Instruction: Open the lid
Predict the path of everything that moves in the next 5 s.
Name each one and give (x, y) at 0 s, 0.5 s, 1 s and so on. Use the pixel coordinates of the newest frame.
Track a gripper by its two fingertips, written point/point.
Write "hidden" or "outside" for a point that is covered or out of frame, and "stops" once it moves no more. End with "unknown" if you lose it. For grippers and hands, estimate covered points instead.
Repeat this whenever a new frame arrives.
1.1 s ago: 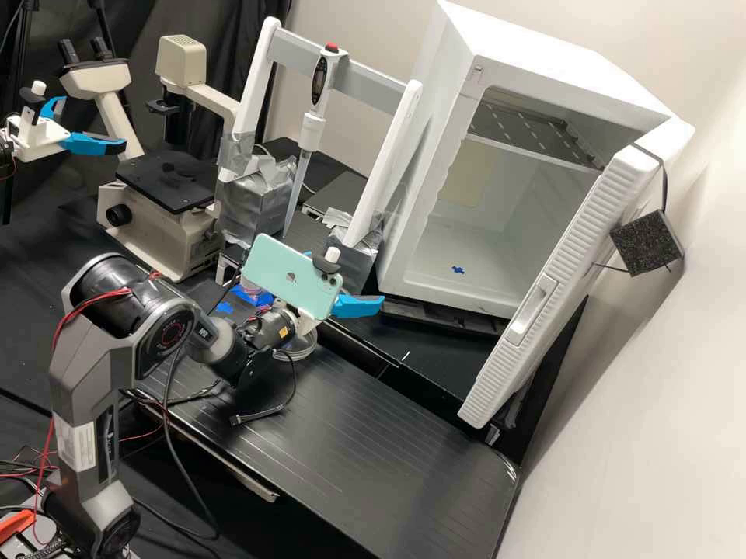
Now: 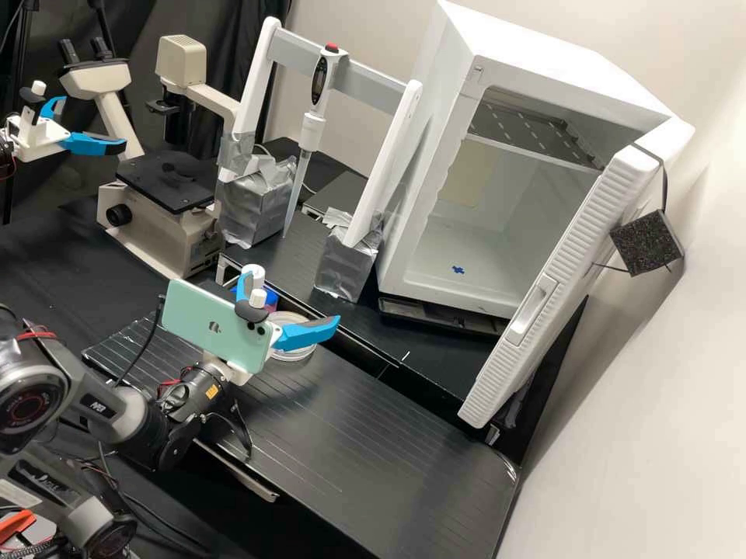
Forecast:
clear petri dish lid: (287, 332) (287, 332) (287, 332) (287, 332) (287, 332) (287, 332) (284, 326) (282, 313) (300, 319) (326, 342) (348, 370)
robot's right gripper: (333, 319)/(272, 285) (333, 333)/(273, 300) (333, 343)/(274, 310) (332, 346)/(285, 318) (323, 338)/(281, 313) (325, 339)/(283, 314) (325, 339)/(282, 316) (318, 313)/(272, 292) (332, 322)/(289, 297) (372, 393)/(338, 354) (393, 408)/(344, 353)

